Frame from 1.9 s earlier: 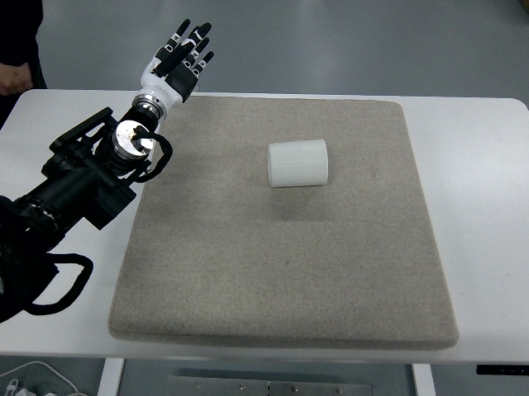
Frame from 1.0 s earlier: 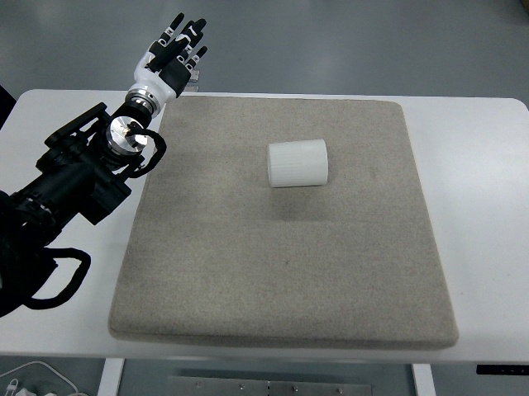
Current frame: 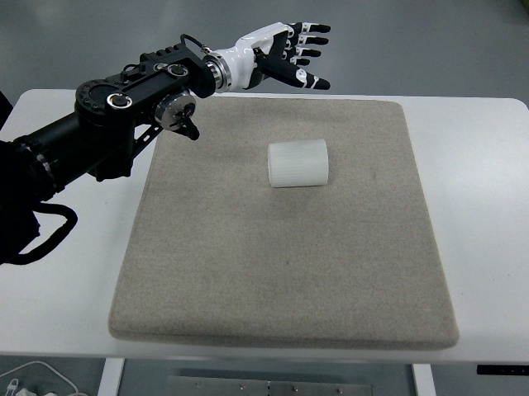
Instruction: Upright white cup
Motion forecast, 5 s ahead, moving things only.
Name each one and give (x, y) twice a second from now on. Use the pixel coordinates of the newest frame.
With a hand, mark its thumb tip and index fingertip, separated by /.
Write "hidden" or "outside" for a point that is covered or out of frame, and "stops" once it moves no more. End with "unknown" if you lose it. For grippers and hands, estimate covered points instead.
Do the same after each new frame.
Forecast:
white cup: (298, 163) (298, 163) (298, 163) (298, 163) (297, 166) (296, 169) (297, 163) (300, 127) (299, 86) (282, 74) (254, 82)
black and white robot hand: (328, 86)/(329, 29) (305, 129)/(324, 76) (296, 165)/(326, 116) (294, 179)/(324, 133) (296, 188)/(327, 143) (297, 194)/(326, 149) (300, 184)/(326, 142) (307, 146)/(324, 100) (302, 100)/(307, 49) (281, 88)/(279, 35) (253, 95)/(242, 43)

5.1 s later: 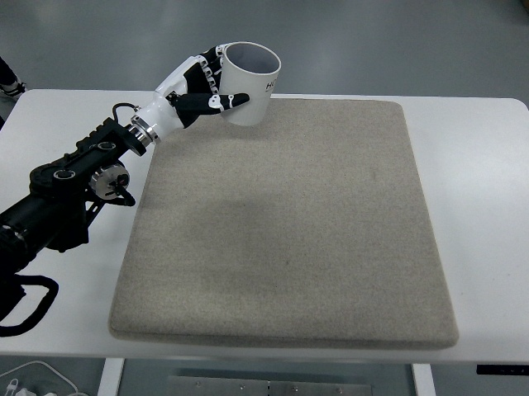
white cup: (249, 83) (255, 106) (255, 123) (255, 126) (255, 138) (246, 146) (242, 149) stops
black and white robot hand: (248, 97)/(236, 45) (255, 118)/(241, 70) (259, 133)/(244, 90) (259, 136)/(244, 93) (259, 137)/(247, 88) (262, 123)/(249, 70) (256, 67)/(237, 15) (224, 29)/(189, 1) (226, 51)/(200, 34) (208, 47)/(187, 45) (194, 34)/(173, 31)

